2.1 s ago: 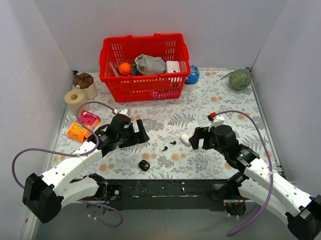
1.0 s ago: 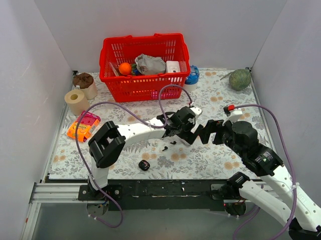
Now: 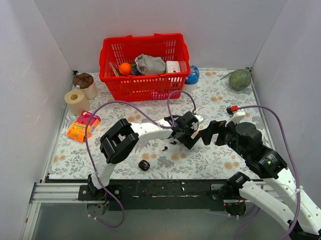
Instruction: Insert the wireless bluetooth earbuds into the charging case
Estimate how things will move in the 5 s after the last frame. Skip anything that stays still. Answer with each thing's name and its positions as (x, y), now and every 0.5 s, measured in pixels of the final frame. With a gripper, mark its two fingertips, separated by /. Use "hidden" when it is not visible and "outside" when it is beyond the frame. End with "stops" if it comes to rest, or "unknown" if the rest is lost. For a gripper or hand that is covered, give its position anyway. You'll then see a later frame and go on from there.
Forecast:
robot's left gripper: (178, 135)/(191, 146) (179, 136)/(189, 145) (179, 135)/(191, 144) (178, 135)/(191, 144) (180, 136)/(190, 144) (171, 133)/(182, 140) (163, 137)/(170, 150) (162, 131)/(170, 144) stops
robot's right gripper: (199, 131)/(215, 128) (199, 132)/(215, 129) (199, 133)/(215, 130) (200, 134)/(216, 131) (200, 133)/(216, 131) (201, 122)/(218, 121) (182, 128)/(196, 121) (165, 140)/(177, 131) (164, 138)/(176, 131) (164, 137)/(174, 131) (168, 134)/(179, 129)

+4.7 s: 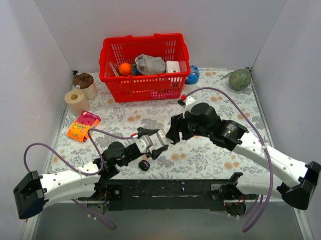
white charging case: (163, 137) (162, 137) (163, 137) (166, 135) (176, 131) (173, 137) (168, 139) (166, 138) (164, 137) (164, 137) (159, 136)
robot's left gripper: (160, 131)/(168, 145) (160, 130)/(168, 144) (160, 130)/(169, 144) (159, 128)/(171, 144) (158, 123)/(167, 141) (166, 133)/(167, 149) (168, 135)/(167, 147) (168, 135)/(168, 145) (168, 136)/(168, 146) (168, 139)/(168, 144) (165, 138)/(166, 143)
robot's right gripper: (166, 135)/(177, 129) (167, 133)/(175, 128) (166, 134)/(169, 131) (170, 131)/(170, 131) (180, 124)/(180, 124) (172, 133)/(172, 133) (168, 133)/(168, 133) (166, 132)/(166, 132) (165, 132)/(165, 132) (165, 131)/(165, 131) (161, 134)/(166, 122)

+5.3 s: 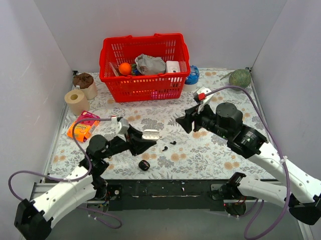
white charging case: (150, 134) (141, 132) (135, 131) stops
robot's left gripper: (154, 137)/(156, 141) (142, 132)/(145, 135) (139, 132)/(142, 135) stops
robot's right gripper: (175, 119)/(183, 112) (167, 141)/(172, 137) (157, 148)/(159, 143) (152, 147)/(154, 143) (150, 145)/(152, 141) (151, 145)/(155, 139) (153, 144)/(156, 139) (153, 148)/(156, 143) (152, 148)/(155, 142) (152, 145)/(156, 140) (155, 143)/(159, 138)

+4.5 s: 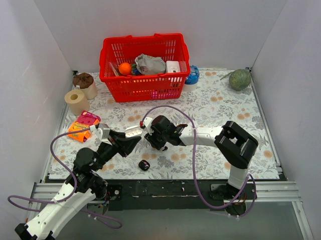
robot's right gripper: (152, 145)/(156, 140) (155, 143)/(159, 138) (154, 143)/(159, 137) (156, 135)/(160, 130) (158, 139)/(163, 133) (160, 140)/(164, 135) (158, 141)/(163, 136) (157, 145)/(161, 141) (157, 146)/(160, 143) (156, 145)/(161, 139) (154, 140)/(158, 136)

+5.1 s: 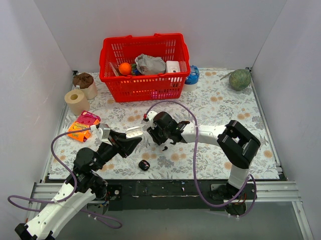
robot's right gripper: (154, 140)/(158, 136) (156, 143)/(159, 140) (156, 142)/(158, 140) (153, 143)/(154, 142) (154, 144)/(155, 144) (154, 145)/(159, 144) (154, 142)/(158, 139) (155, 136)/(160, 133) (156, 136)/(160, 133) (157, 139)/(162, 135) (160, 137)/(163, 134)

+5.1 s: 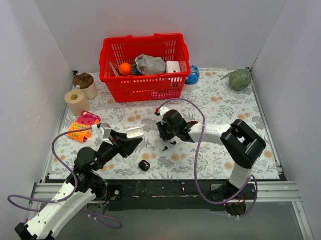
white charging case: (135, 133) (140, 132) (145, 132) (155, 139) (159, 143) (158, 144) (158, 144) (157, 142) (151, 142) (144, 142) (143, 143)
white earbud: hidden hidden (173, 130) (172, 145) (167, 148) (162, 147) (161, 146) (160, 145) (154, 145) (148, 145) (147, 145)
robot's left gripper: (139, 134)/(142, 137) (139, 134)/(142, 137) (150, 134)/(152, 138) (163, 143)/(162, 149) (163, 146)/(162, 152) (164, 148)/(163, 153) (163, 147)/(162, 152) (162, 144)/(162, 149) (151, 143)/(152, 149) (149, 143)/(150, 149) (148, 144)/(149, 149)
robot's right gripper: (160, 136)/(163, 134) (166, 133)/(166, 133) (173, 130)/(173, 130) (175, 153)/(175, 153) (168, 148)/(168, 148) (163, 147)/(163, 147) (162, 146)/(162, 146) (165, 145)/(167, 136) (167, 146)/(170, 143) (156, 145)/(160, 141) (150, 141)/(155, 137)

